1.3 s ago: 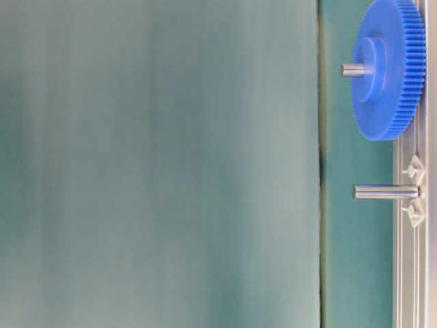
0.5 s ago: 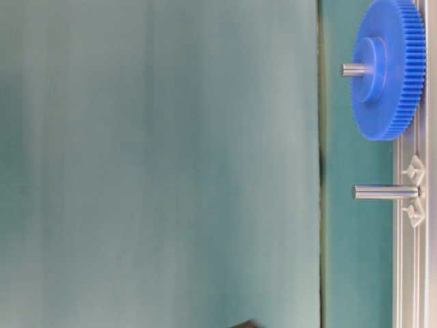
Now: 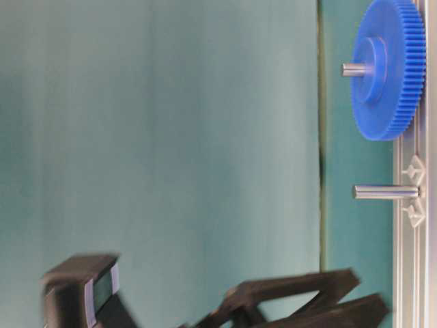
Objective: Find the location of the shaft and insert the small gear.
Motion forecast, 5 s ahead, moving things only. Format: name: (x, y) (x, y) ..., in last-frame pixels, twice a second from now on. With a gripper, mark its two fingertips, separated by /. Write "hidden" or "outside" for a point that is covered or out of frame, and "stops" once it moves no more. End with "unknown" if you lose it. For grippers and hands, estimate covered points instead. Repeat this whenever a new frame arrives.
small blue gear: hidden hidden hidden hidden hidden (389, 241) (332, 198) (355, 191) (351, 190) (356, 192) (362, 192)
black robot gripper: (386, 305)/(356, 277) outside outside outside outside (387, 253)/(366, 231) (330, 204)/(318, 192) (352, 194)/(340, 183) (347, 194)/(335, 181) (353, 195)/(341, 183) (359, 195)/(346, 183)

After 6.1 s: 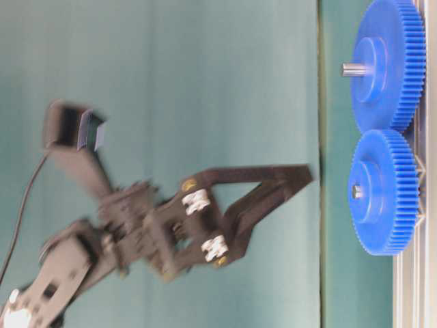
black robot gripper: (311, 175)/(307, 171) (275, 189)/(271, 185) (239, 204)/(235, 199) (208, 234)/(203, 228) (207, 285)/(200, 278) (219, 305)/(210, 298) (222, 312)/(213, 304) (223, 316)/(214, 307) (224, 318)/(215, 310) (226, 321)/(217, 313) (227, 324)/(217, 316)

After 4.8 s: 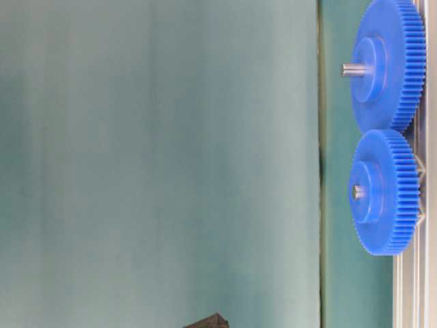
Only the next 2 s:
black robot gripper: (228, 324)/(218, 316) (226, 324)/(216, 315) (223, 323)/(213, 315) stops

